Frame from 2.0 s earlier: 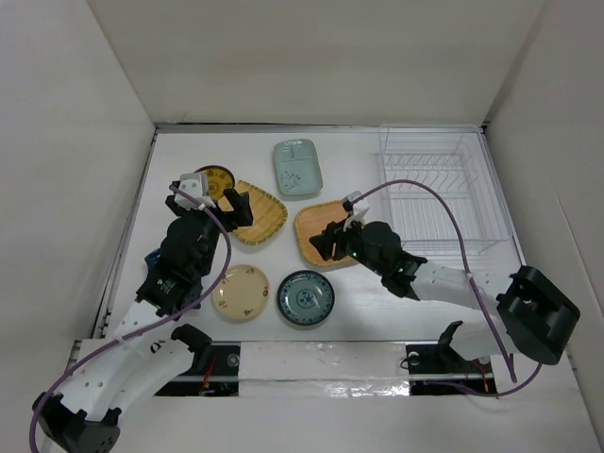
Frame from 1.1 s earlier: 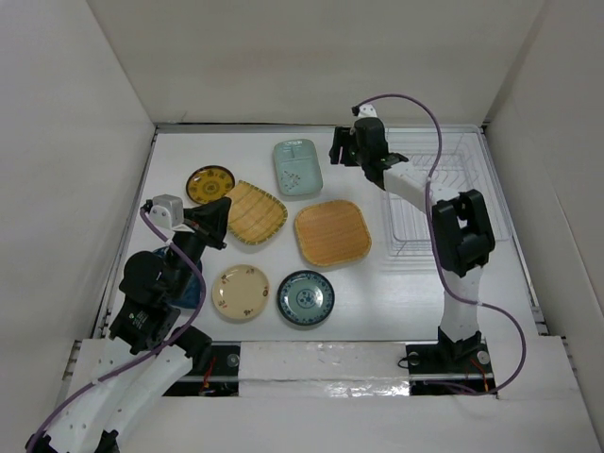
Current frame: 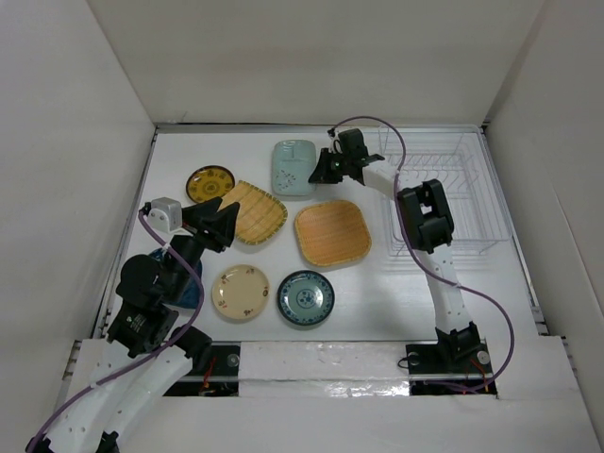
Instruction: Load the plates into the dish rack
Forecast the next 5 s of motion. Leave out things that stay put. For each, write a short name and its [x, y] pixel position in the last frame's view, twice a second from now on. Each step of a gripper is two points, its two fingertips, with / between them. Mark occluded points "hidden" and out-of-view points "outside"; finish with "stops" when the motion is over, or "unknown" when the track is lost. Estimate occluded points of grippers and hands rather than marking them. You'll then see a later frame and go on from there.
pale green rectangular plate: [293, 168] [295, 175] [346, 124] [454, 116] [478, 138] [477, 152] [476, 157] [469, 163] [468, 164] hidden [468, 164]
robot's left gripper: [224, 196]/[236, 199] [223, 196]/[237, 200] [228, 200]/[243, 207] [204, 220]/[218, 234] [196, 227]/[210, 242] [193, 227]/[208, 241] [193, 227]/[208, 241] [193, 227]/[207, 241] [193, 227]/[208, 241] [197, 221]/[212, 233] [206, 211]/[221, 220]
robot's right gripper: [310, 181]/[312, 181] [315, 182]/[315, 182] [371, 138]/[371, 138] [497, 129]/[497, 129] [505, 148]/[505, 148] [502, 152]/[502, 152] [502, 151]/[503, 150] [487, 157]/[487, 157] [477, 160]/[497, 153] [424, 123]/[424, 123] [297, 195]/[315, 187]

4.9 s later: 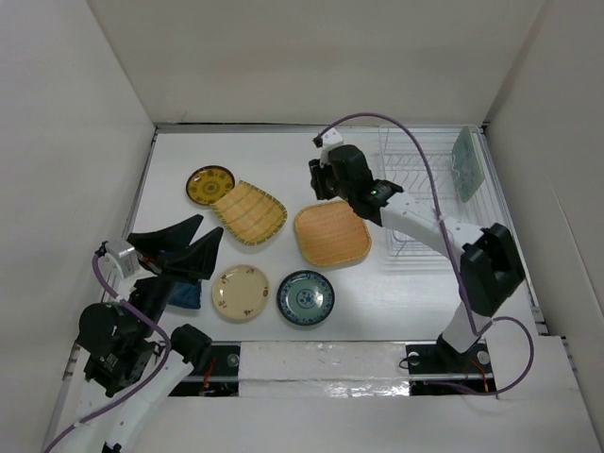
fan-shaped bamboo plate: [250, 212] [250, 212] [251, 213] [257, 214] [382, 110] hidden hidden [469, 139] [470, 139] [459, 157] [459, 159]
robot's left gripper: [204, 213]/[219, 222] [214, 206]/[231, 213] [214, 206]/[230, 213] [213, 207]/[229, 214] [194, 219]/[211, 229] [189, 228]/[206, 242] stops
robot's right gripper: [313, 181]/[323, 177] [268, 211]/[285, 203] [272, 219]/[279, 216] [280, 212]/[282, 211] [400, 117]/[402, 118] [459, 135]/[462, 135] [484, 145]/[487, 144] [481, 148]/[484, 147] [481, 140]/[484, 139] [466, 159]/[468, 158] [460, 164]/[462, 163]

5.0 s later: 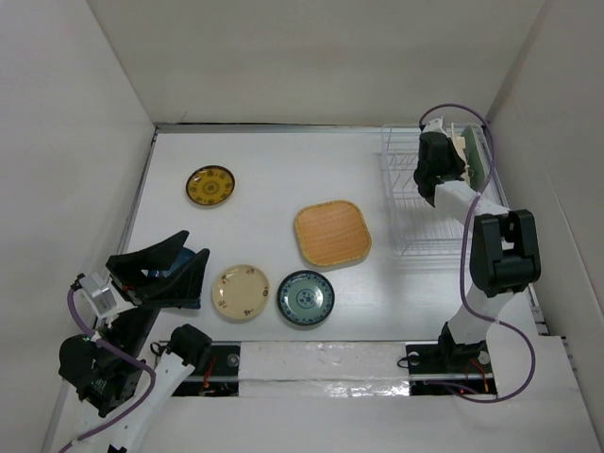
round teal patterned plate: [305, 297] [305, 297] [305, 297] [305, 297] [305, 297] [304, 295] [338, 206] [428, 150] [437, 143] [428, 152] [435, 148]
robot's left gripper: [189, 229]/[205, 242] [173, 214]/[188, 222] [207, 194]/[220, 196] [218, 188]/[231, 190] [217, 191]/[236, 193] [213, 191]/[234, 193] [208, 194]/[229, 199] [204, 202]/[223, 211] [199, 207]/[217, 218] stops
robot's right gripper: [461, 164]/[463, 163] [444, 168]/[469, 169] [413, 155]/[420, 156] [327, 253]/[347, 248] [315, 280]/[329, 277] [324, 286]/[324, 286] [371, 193]/[371, 193] [449, 139]/[449, 139] [446, 132]/[446, 132] [432, 138]/[432, 138] [437, 133]/[437, 133]

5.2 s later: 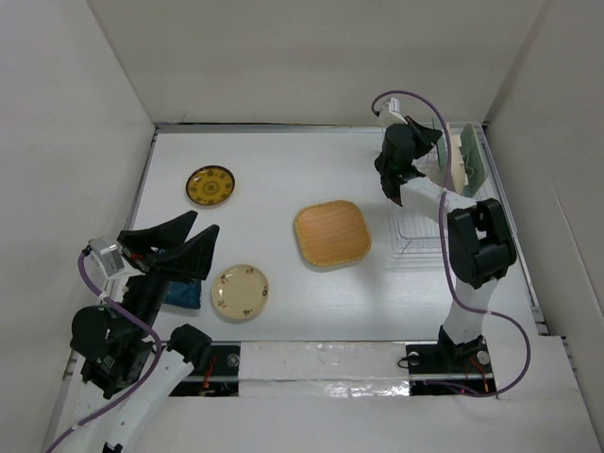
round teal patterned plate: [440, 145] [433, 161] hidden [430, 163] stops
robot's left gripper: [197, 208]/[215, 219] [197, 208]/[215, 219] [204, 207]/[222, 216] [204, 206]/[223, 216] [205, 206]/[223, 216] [205, 206]/[223, 216] [207, 206]/[225, 215] [217, 206]/[217, 206] [216, 196]/[224, 197] stops
robot's right gripper: [441, 131]/[441, 131] [438, 149]/[438, 149] [425, 156]/[451, 154] [446, 147]/[470, 151] [461, 164]/[473, 167] [474, 167]/[481, 170] [455, 147]/[477, 157] [296, 213]/[302, 210] [261, 284]/[275, 275] [255, 288]/[263, 283] [261, 284]/[262, 283]

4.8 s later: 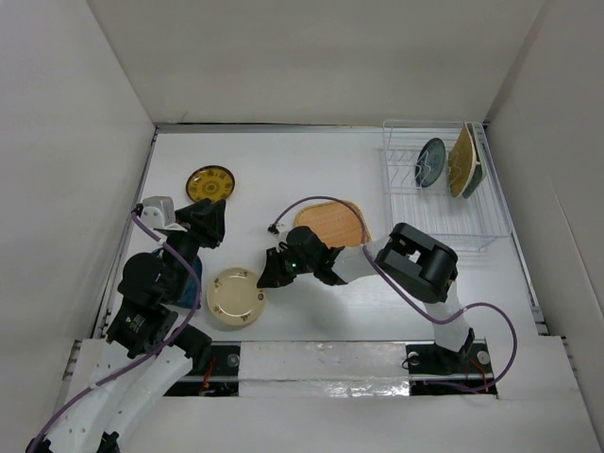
round cream plate: [235, 296] [241, 294] [250, 252] [384, 129] [461, 127] [462, 131] [452, 143] [459, 143] [458, 154] [452, 161] [450, 163]
robot's left gripper: [212, 197]/[222, 197] [212, 197]/[222, 197] [209, 200]/[221, 201] [212, 208]/[224, 213] [202, 219]/[214, 228] [200, 222]/[212, 231] [201, 222]/[213, 231] [203, 222]/[215, 231] [203, 222]/[215, 231] [207, 219]/[219, 227] [216, 215]/[219, 216]
robot's right gripper: [259, 285]/[260, 284] [263, 282]/[264, 282] [278, 235]/[279, 235] [415, 133]/[416, 133] [469, 125]/[470, 125] [474, 129]/[475, 129] [465, 141]/[466, 141] [473, 137]/[473, 136] [472, 151]/[473, 151] [455, 159]/[466, 160] [434, 124]/[434, 124]

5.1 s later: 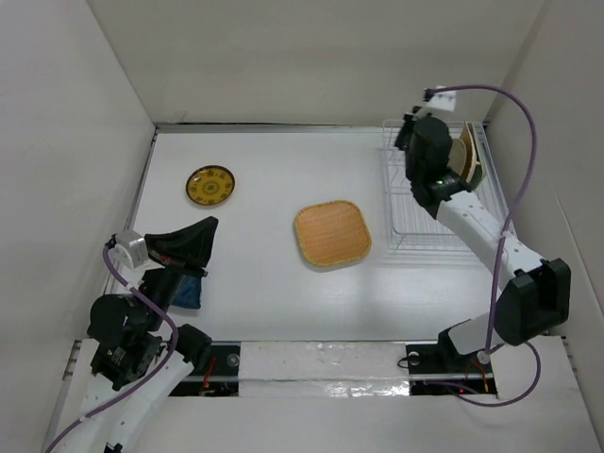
dark blue leaf-shaped plate: [176, 278] [176, 278] [176, 278] [176, 278] [179, 283] [199, 261] [273, 190] [404, 136] [431, 128] [426, 133] [422, 140]
robot's left gripper: [215, 214]/[215, 214] [196, 207]/[198, 207] [192, 205]/[198, 205] [191, 206]/[198, 206] [185, 210]/[192, 210] [182, 212]/[189, 212] [181, 214]/[188, 215] [179, 219]/[187, 221] stops
robot's right gripper: [407, 121]/[407, 121] [234, 233]/[237, 231] [199, 266]/[211, 262] [187, 265]/[198, 262] [194, 268]/[195, 268] [216, 243]/[217, 243] [294, 178]/[295, 178] [434, 127]/[435, 128] [455, 124]/[456, 124] [443, 125]/[445, 125] [442, 128]/[443, 128]

